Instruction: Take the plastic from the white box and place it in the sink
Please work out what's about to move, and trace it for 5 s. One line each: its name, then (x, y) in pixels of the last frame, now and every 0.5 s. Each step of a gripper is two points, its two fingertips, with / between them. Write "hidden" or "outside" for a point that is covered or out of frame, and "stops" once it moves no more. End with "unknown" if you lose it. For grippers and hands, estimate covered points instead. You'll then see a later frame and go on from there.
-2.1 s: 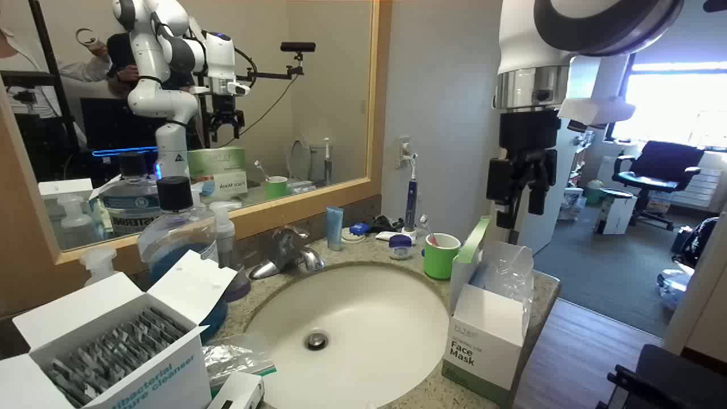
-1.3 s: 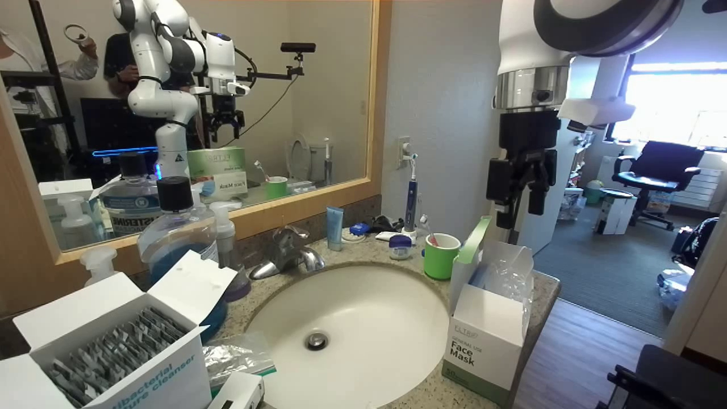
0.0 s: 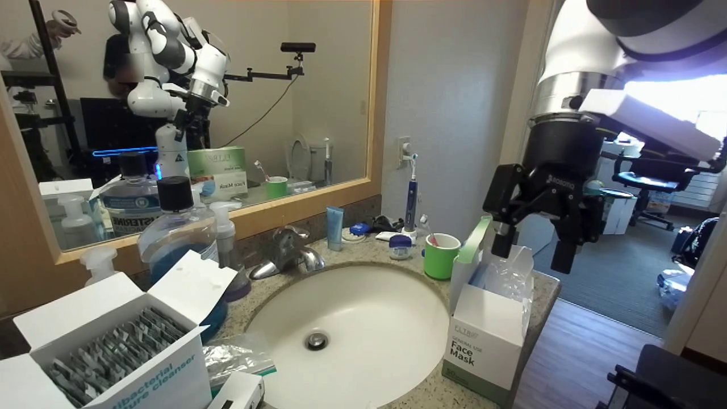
gripper: (555, 270)/(501, 256) (564, 265)/(501, 245) (573, 261)/(504, 246) (574, 257)/(504, 247) (572, 265)/(504, 257) (556, 276)/(498, 269) (542, 290)/(498, 285) (538, 291)/(501, 287) (514, 285)/(485, 281) (501, 294)/(474, 289) (509, 295)/(484, 291)

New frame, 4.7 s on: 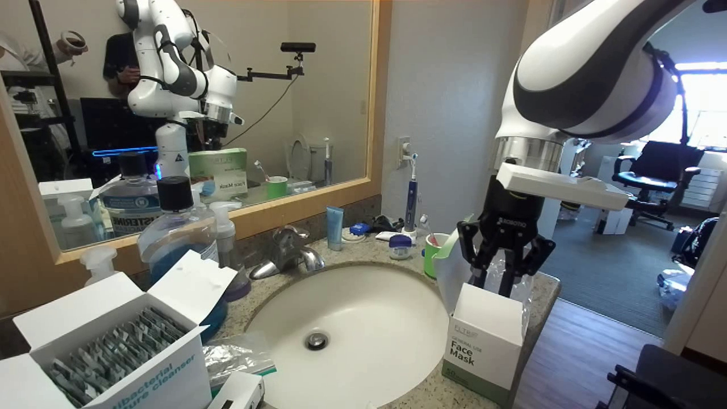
clear plastic bag: (503, 286) (503, 287) (503, 287) (503, 287) (503, 287) (503, 287) (503, 286) (503, 284) (505, 272) (509, 247) (513, 222)
gripper: (503, 296)/(478, 291) (519, 294)/(491, 291) (514, 295)/(504, 294) (517, 298)/(501, 297) (519, 302)/(502, 300) (510, 302)/(510, 302) (507, 293)/(507, 293) (506, 274)/(506, 274) (516, 252)/(515, 252) (527, 211)/(526, 211) (524, 161)/(523, 160)

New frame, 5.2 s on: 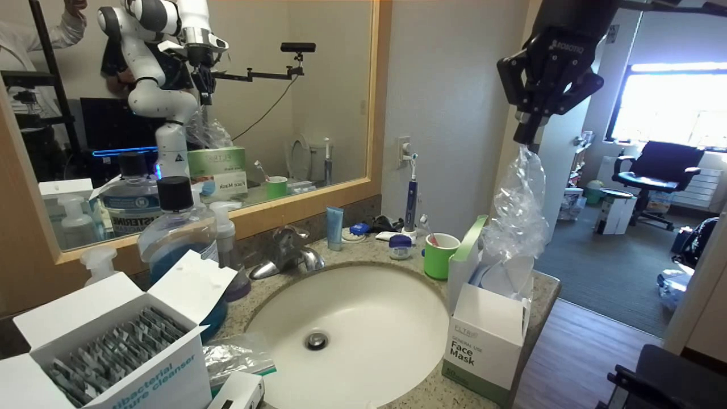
clear plastic bag: (515, 212) (504, 166) (451, 141) (401, 169) (384, 213) (381, 251) (378, 261) (357, 277) (341, 300) (328, 351) (323, 372)
gripper: (520, 143)/(519, 143) (506, 84)/(505, 84) (460, 42)/(459, 42) (394, 74)/(394, 74) (378, 134)/(377, 134) (373, 171)/(372, 171) (370, 189)/(370, 189) (347, 212)/(347, 212) (337, 238)/(336, 238) (340, 236)/(327, 239) (352, 223)/(313, 231)

